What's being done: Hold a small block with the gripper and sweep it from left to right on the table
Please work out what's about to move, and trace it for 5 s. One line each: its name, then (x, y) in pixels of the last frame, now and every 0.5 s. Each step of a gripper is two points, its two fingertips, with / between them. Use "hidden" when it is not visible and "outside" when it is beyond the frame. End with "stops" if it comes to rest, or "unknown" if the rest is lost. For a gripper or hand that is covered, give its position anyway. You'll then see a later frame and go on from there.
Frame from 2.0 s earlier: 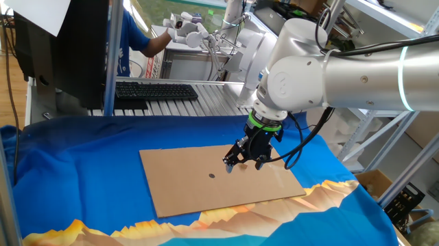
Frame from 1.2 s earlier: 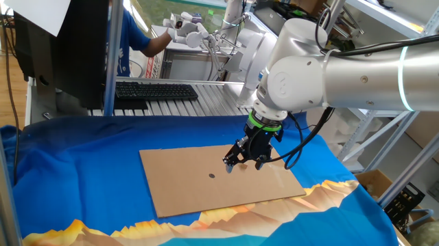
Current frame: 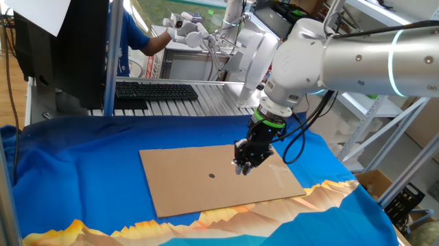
robot gripper: (237, 174)/(245, 174) (240, 174)/(242, 175) (240, 173)/(242, 174) (239, 173)/(241, 174) (240, 169)/(242, 170) (241, 165)/(243, 166) (243, 158)/(245, 158) (244, 154)/(246, 154) stops

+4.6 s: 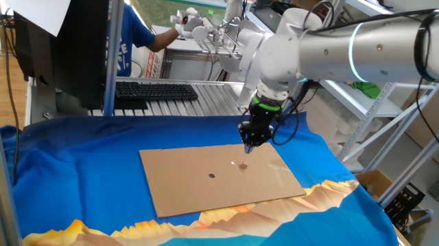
robot gripper: (246, 153)/(248, 153) (246, 153)/(248, 153) (245, 152)/(247, 152) (245, 152)/(247, 152) (246, 153)/(248, 154) (246, 144)/(249, 145) (248, 133)/(250, 133) (249, 133)/(251, 134) (250, 134)/(252, 135) (248, 139)/(250, 139) (247, 141)/(249, 141)

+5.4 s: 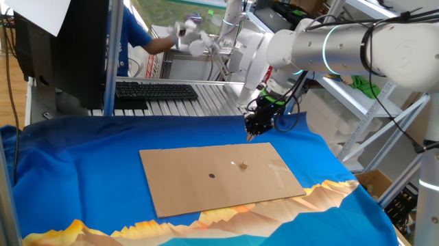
robot gripper: (247, 141)/(249, 141) (247, 140)/(249, 141) (247, 141)/(249, 141) (246, 140)/(248, 141) (248, 142)/(250, 143) (246, 143)/(248, 144) (243, 148)/(245, 149) stops

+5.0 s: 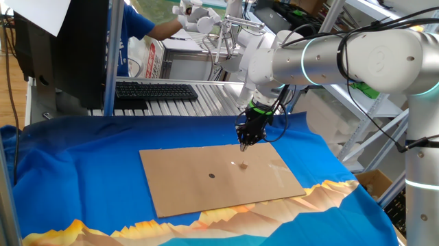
robot gripper: (241, 150)/(243, 151) (241, 150)/(243, 151) (241, 150)/(243, 151) (241, 150)/(243, 151) (241, 150)/(244, 151) (241, 150)/(244, 151) (243, 150)/(245, 151) (242, 153)/(248, 153) (243, 154)/(250, 156) (243, 157)/(251, 159) (244, 159)/(251, 161)

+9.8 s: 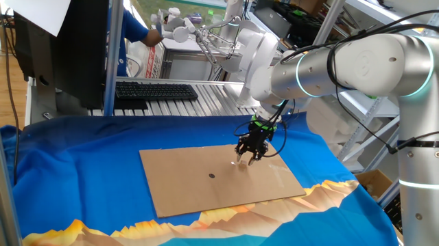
robot gripper: (238, 162)/(249, 165) (239, 163)/(247, 165) (239, 163)/(246, 165) (239, 163)/(246, 165) (239, 163)/(246, 165) (239, 163)/(246, 165) (238, 163)/(245, 165) (237, 164)/(244, 165) (236, 165)/(242, 166) (234, 165)/(241, 167) (232, 166)/(239, 168)

